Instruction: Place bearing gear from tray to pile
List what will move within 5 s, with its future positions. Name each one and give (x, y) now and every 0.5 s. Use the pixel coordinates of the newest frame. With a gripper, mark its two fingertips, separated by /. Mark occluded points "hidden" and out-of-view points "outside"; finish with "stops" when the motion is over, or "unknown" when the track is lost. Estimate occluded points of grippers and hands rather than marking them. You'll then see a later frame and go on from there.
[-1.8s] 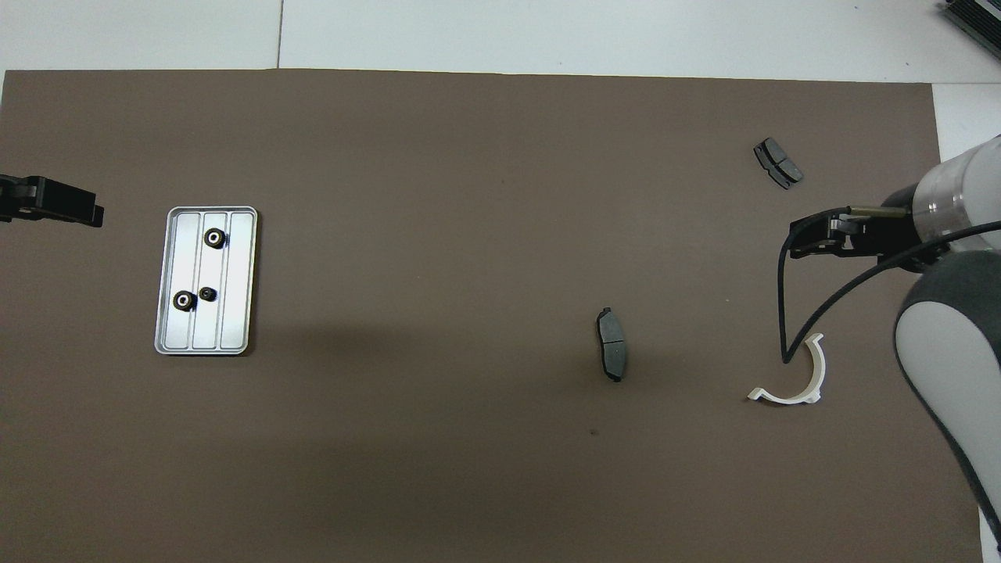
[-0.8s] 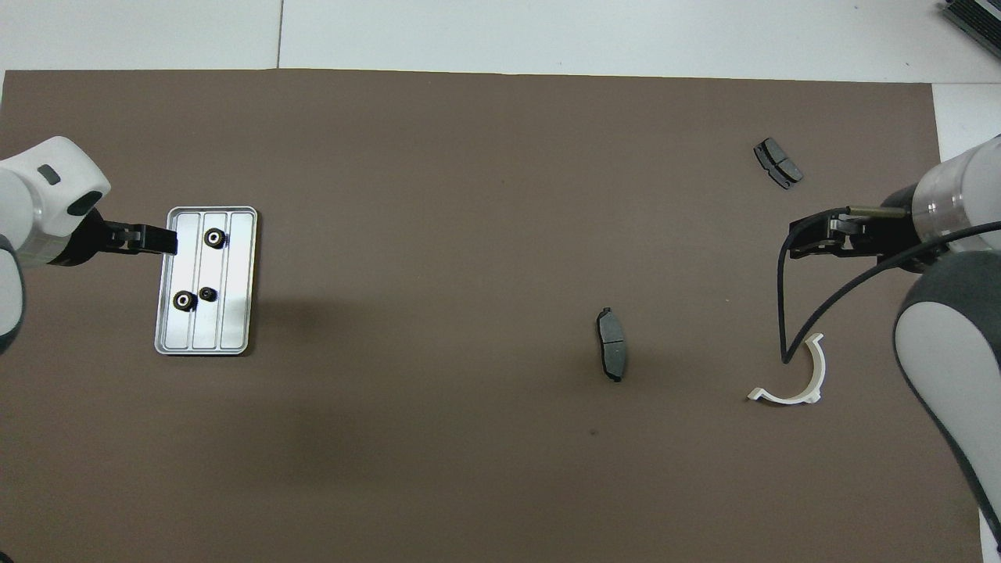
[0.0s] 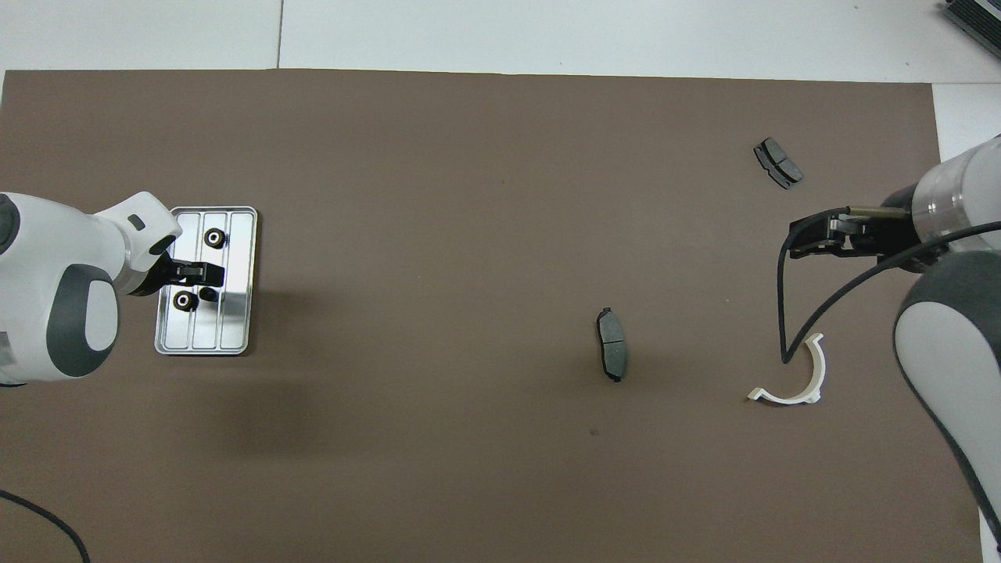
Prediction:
small black bearing gear: (208, 294) (208, 294) (208, 294) (210, 293) (249, 269) (314, 255) (416, 272) (464, 287) (449, 294) stops
robot's left gripper: (217, 286)/(179, 285) (220, 294)/(189, 293) (223, 292)/(196, 291) (218, 292)/(203, 291) (226, 262)/(211, 263) (357, 270)/(342, 273) (449, 281)/(429, 287) (453, 260)/(402, 284) (328, 217)/(277, 238) (250, 223)/(194, 233) (226, 226)/(183, 234)
robot's right gripper: (878, 258)/(797, 249) (878, 258)/(796, 249) (878, 258)/(796, 249) (877, 258)/(796, 249) (877, 258)/(795, 249) (877, 258)/(795, 249) (877, 259)/(795, 249) (873, 252)/(791, 244) (776, 238)/(700, 232) (656, 238)/(587, 225) (578, 243)/(515, 230)

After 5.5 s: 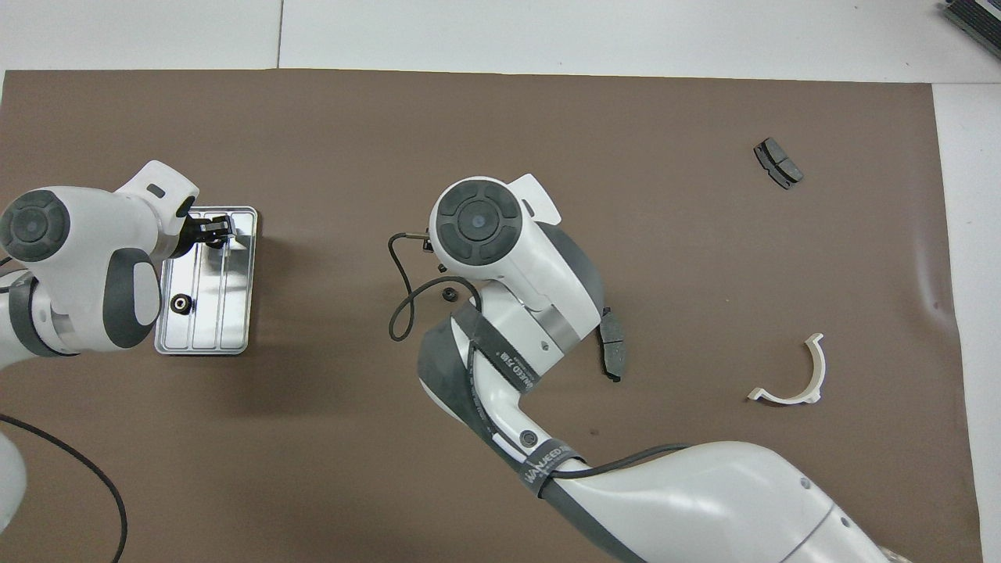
small black bearing gear: (449, 294) hidden hidden hidden hidden hidden (538, 234) hidden hidden hidden (791, 267)
black bearing gear with silver centre: (214, 238) (216, 237) (217, 236) (233, 207) (256, 205) (333, 217) (404, 229) (443, 250) (492, 280) (498, 293) (485, 299)
robot's left gripper: (226, 228)/(199, 233) (225, 231)/(204, 235) (219, 218)/(199, 221) (238, 203)/(218, 209) (283, 207)/(264, 213) (334, 215)/(315, 223) (410, 238)/(392, 247) (476, 282)/(457, 289) (496, 279)/(454, 295) (358, 197)/(308, 223) (253, 212)/(196, 225)
robot's right gripper: (513, 259)/(454, 249) (483, 273)/(429, 260) (478, 282)/(435, 273) (473, 290)/(442, 283) (458, 295)/(445, 293) (468, 281)/(455, 278) (581, 221)/(567, 218) (680, 238)/(666, 237) (753, 243)/(739, 244) (808, 259)/(795, 260) (796, 247)/(750, 250)

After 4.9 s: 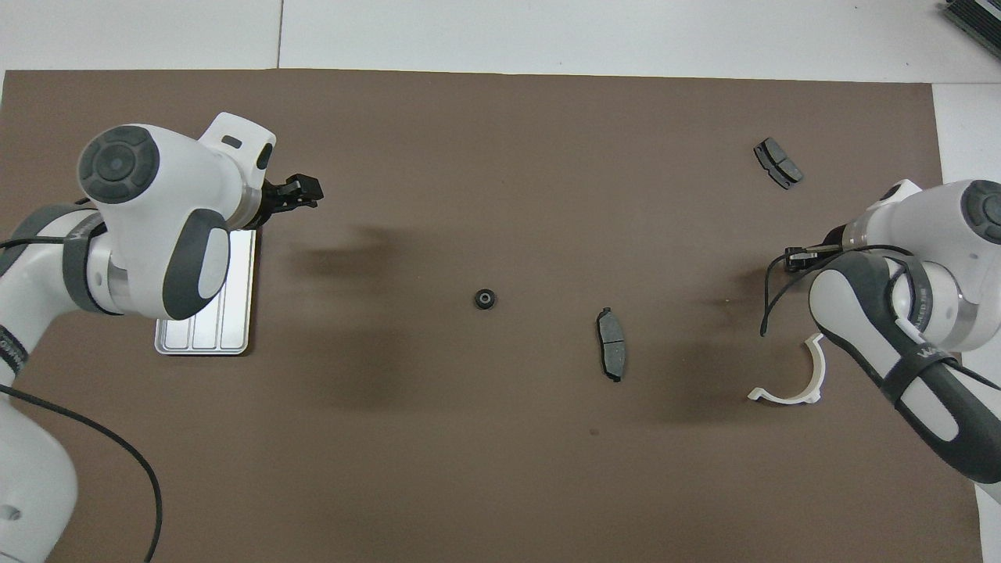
black bearing gear with silver centre: (485, 299) (485, 299) (485, 299) (485, 299) hidden hidden hidden (541, 250) (652, 202) (693, 200) (730, 203)
black bearing gear with silver centre: hidden (181, 303) (181, 303) (181, 303) (181, 303) (184, 295) (190, 276) (265, 262) (387, 265) (442, 280) (482, 295)
robot's left gripper: (262, 209)/(205, 223) (212, 253)/(157, 257) (207, 276)/(159, 279) (205, 289)/(161, 293) (201, 298)/(164, 300) (194, 297)/(174, 299) (195, 272)/(174, 274) (274, 248)/(254, 255) (414, 278)/(395, 286) (477, 291)/(451, 303) (438, 232)/(389, 259)
robot's right gripper: (802, 251)/(760, 254) (692, 243)/(634, 240) (588, 256)/(530, 250) (524, 267)/(470, 261) (510, 292)/(457, 285) (507, 292)/(468, 286) (501, 285)/(483, 282) (580, 222)/(562, 218) (692, 189)/(673, 186) (743, 192)/(726, 189) (754, 191)/(710, 186)

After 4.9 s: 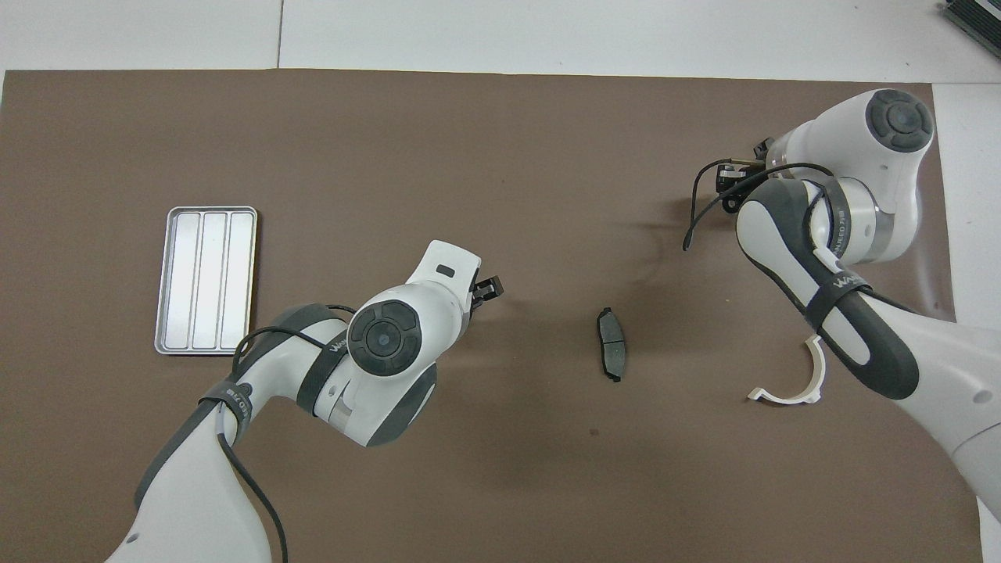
black bearing gear with silver centre: (488, 292) (465, 302) (465, 302) (465, 302) hidden hidden hidden hidden hidden hidden hidden
robot's left gripper: (472, 258)/(423, 282) (326, 193)/(272, 220) (221, 229)/(154, 240) (133, 243)/(44, 253) (148, 257)/(66, 267) (156, 253)/(75, 263) (159, 255)/(80, 264) (164, 261)/(85, 270) stops
robot's right gripper: (749, 194)/(715, 190) (735, 179)/(680, 177) (647, 197)/(592, 192) (551, 241)/(495, 230) (502, 281)/(448, 272) (498, 295)/(446, 288) (483, 301)/(448, 297) (482, 295)/(462, 293) (530, 270)/(511, 266) (634, 276)/(613, 274) (700, 296)/(680, 296)

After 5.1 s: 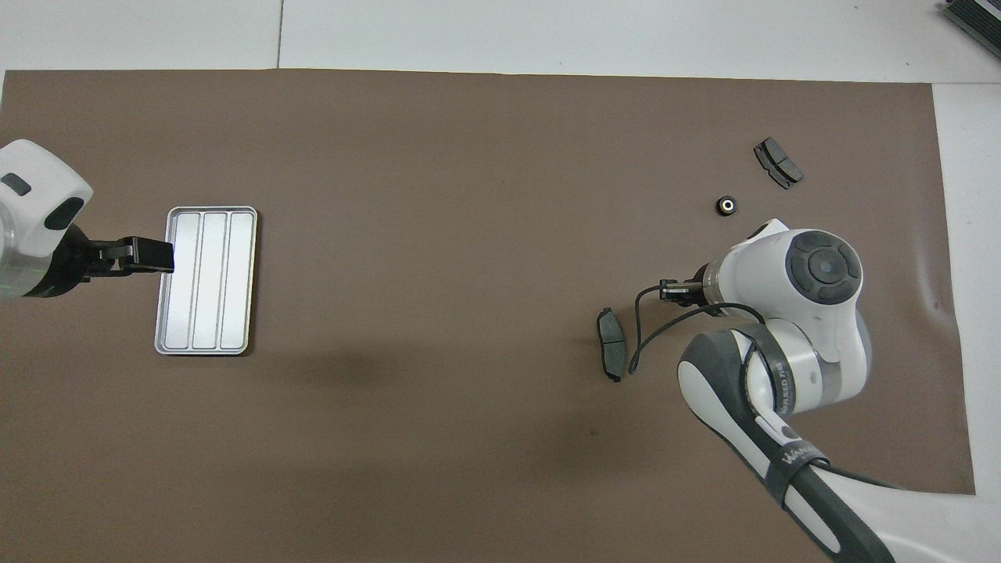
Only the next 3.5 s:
robot's right gripper: (709, 298)/(689, 298) (735, 300)/(698, 301) (770, 248)/(708, 251) (833, 211)/(759, 214) (870, 233)/(788, 235) (891, 242)/(807, 243) (917, 256)/(830, 254) (914, 268)/(827, 266)

